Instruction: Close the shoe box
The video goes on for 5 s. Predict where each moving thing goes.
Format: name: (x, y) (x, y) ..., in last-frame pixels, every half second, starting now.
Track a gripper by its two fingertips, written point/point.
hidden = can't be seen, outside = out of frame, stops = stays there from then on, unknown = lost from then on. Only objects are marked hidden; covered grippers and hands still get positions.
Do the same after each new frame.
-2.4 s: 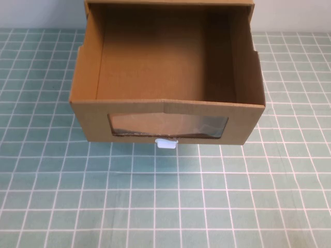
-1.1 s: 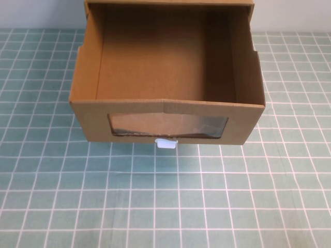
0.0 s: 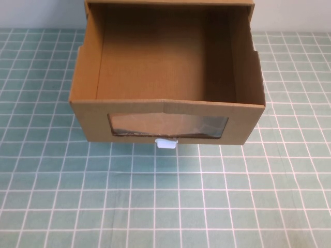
right gripper: outside outside outside outside outside outside (300, 151)/(300, 163) (209, 130)/(212, 144) (164, 96)/(166, 109) (175, 111)/(179, 123) (172, 111)/(176, 123)

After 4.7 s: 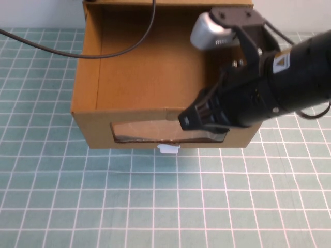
brown cardboard shoe box drawer: (168, 78) (168, 74) (167, 52) (167, 48) (167, 46) (167, 44) (167, 38) stops
left gripper: outside outside outside (115, 0)/(116, 2) (114, 0)/(115, 2) (114, 0)/(115, 2) outside outside outside (0, 199)/(3, 205) (8, 212)/(16, 215)
right gripper: (179, 117)/(184, 128) (167, 106)/(171, 120) (173, 55)/(174, 66) (165, 39)/(167, 51) (161, 31)/(164, 43) (160, 28)/(162, 40) (189, 19)/(190, 30) outside outside (330, 212)/(327, 218) (323, 226)/(314, 237)

